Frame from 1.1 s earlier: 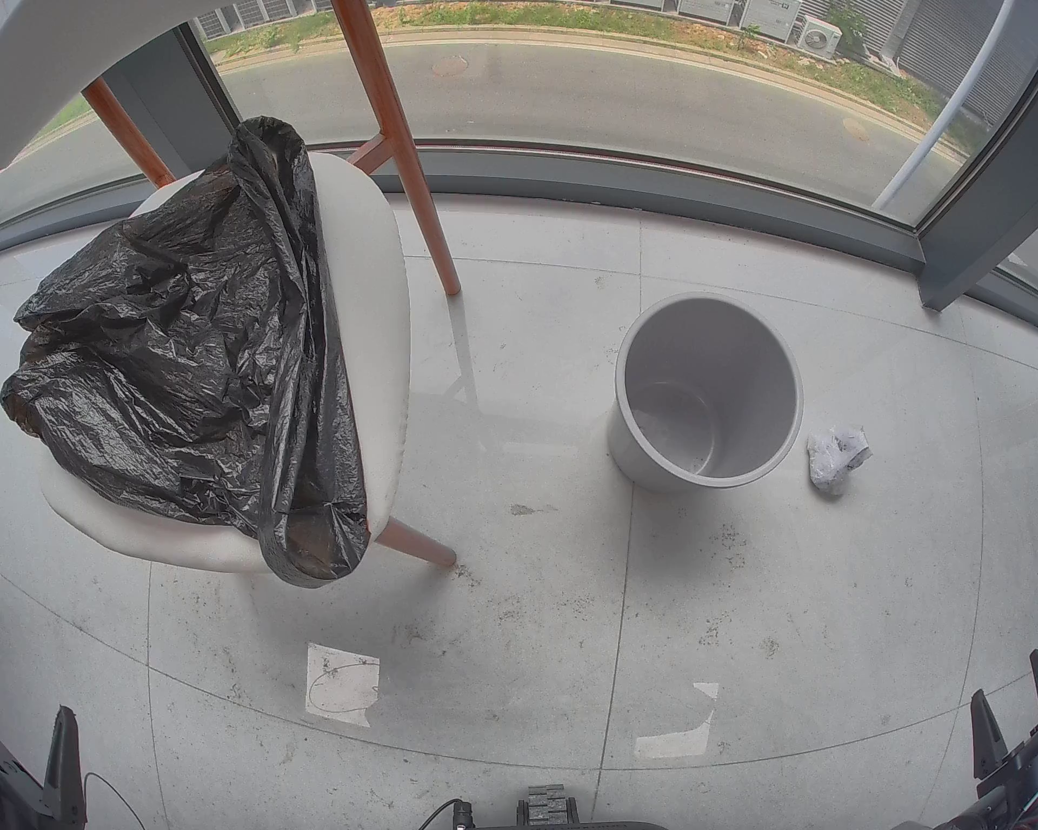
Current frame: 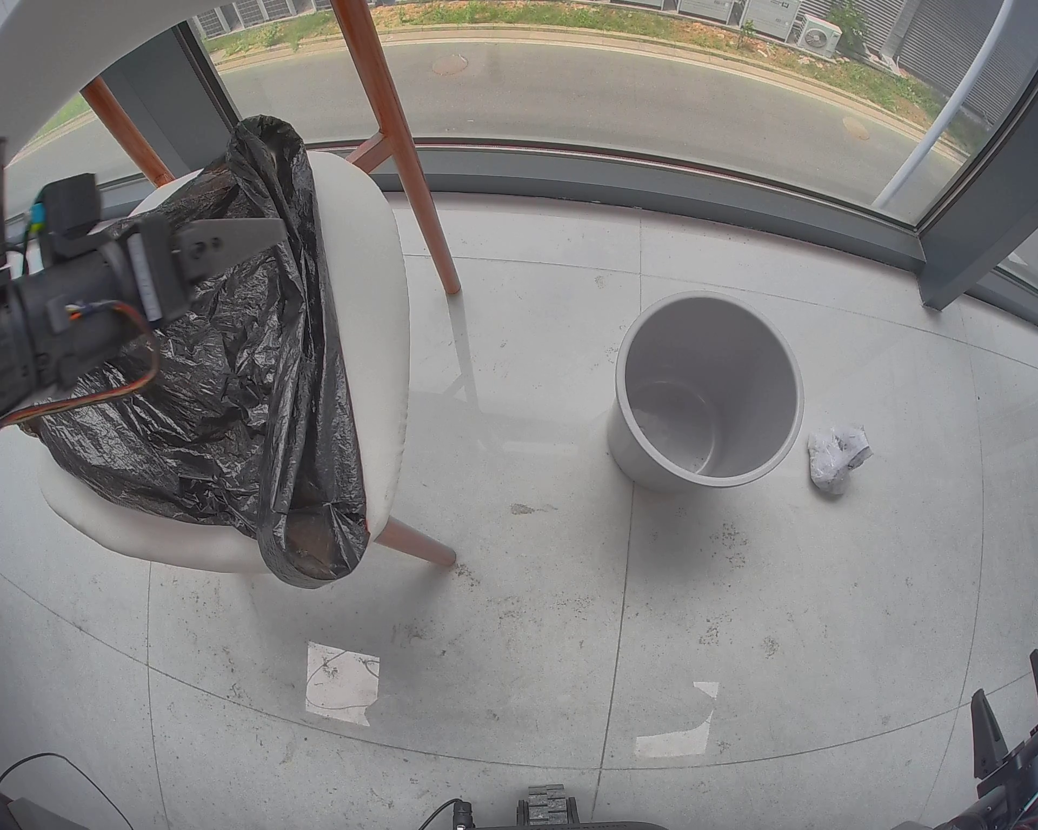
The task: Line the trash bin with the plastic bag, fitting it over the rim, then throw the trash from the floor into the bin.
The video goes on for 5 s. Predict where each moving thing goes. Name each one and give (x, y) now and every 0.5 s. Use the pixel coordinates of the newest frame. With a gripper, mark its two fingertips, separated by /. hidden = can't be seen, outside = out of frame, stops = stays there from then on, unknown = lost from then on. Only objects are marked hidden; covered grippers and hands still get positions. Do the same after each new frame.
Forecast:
black plastic bag: (211, 360) (209, 358) (208, 357) (206, 357) (202, 357) (213, 344) (241, 336) (273, 331) (318, 325) (369, 312) (400, 288)
robot's left gripper: (194, 277)/(282, 234) (268, 323)/(372, 302) (238, 312)/(337, 288) (235, 315)/(322, 293) (276, 305)/(280, 304) (259, 247)/(263, 245) (265, 229)/(268, 226) (255, 141)/(256, 135) (344, 100)/(341, 91) (445, 35)/(444, 26) (493, 7)/outside
robot's right gripper: (978, 692)/(1032, 656) (978, 692)/(1032, 656) (978, 692)/(1032, 656) (978, 692)/(1032, 656) (978, 692)/(1032, 656) (978, 692)/(1032, 656) (978, 692)/(1032, 656) (978, 692)/(1032, 656) (979, 691)/(1032, 656) (1012, 664)/outside (1002, 550)/(996, 544)

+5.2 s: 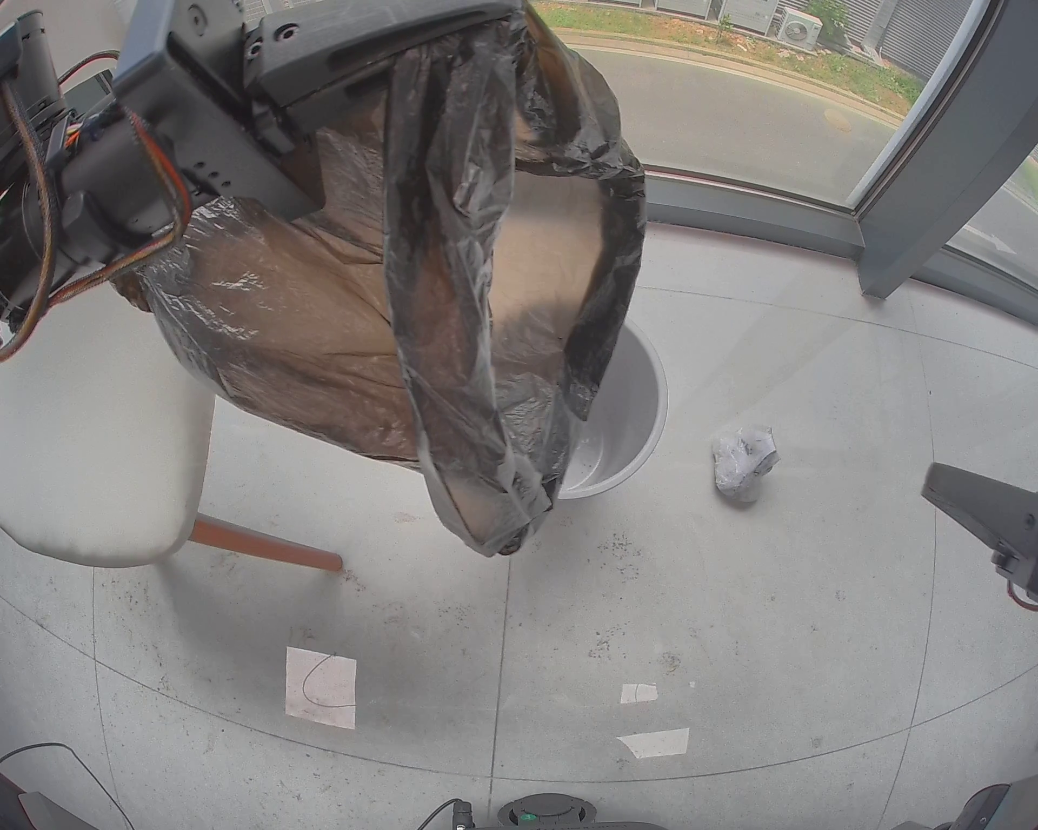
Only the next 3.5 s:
black plastic bag: (412, 279) (438, 264) (451, 259) (449, 267) (435, 279) (537, 392) (633, 478) (688, 457)
robot's left gripper: (506, 4)/outside outside outside outside outside (622, 94)/(622, 84) (636, 370)/(638, 366) (644, 447)/(645, 445)
robot's right gripper: (927, 475)/(926, 490) (699, 409)/(740, 440) (615, 379)/(664, 423) (558, 368)/(608, 424) (584, 398)/(586, 401) (640, 452)/(642, 455) (780, 499)/(782, 500) (802, 466)/(804, 467)

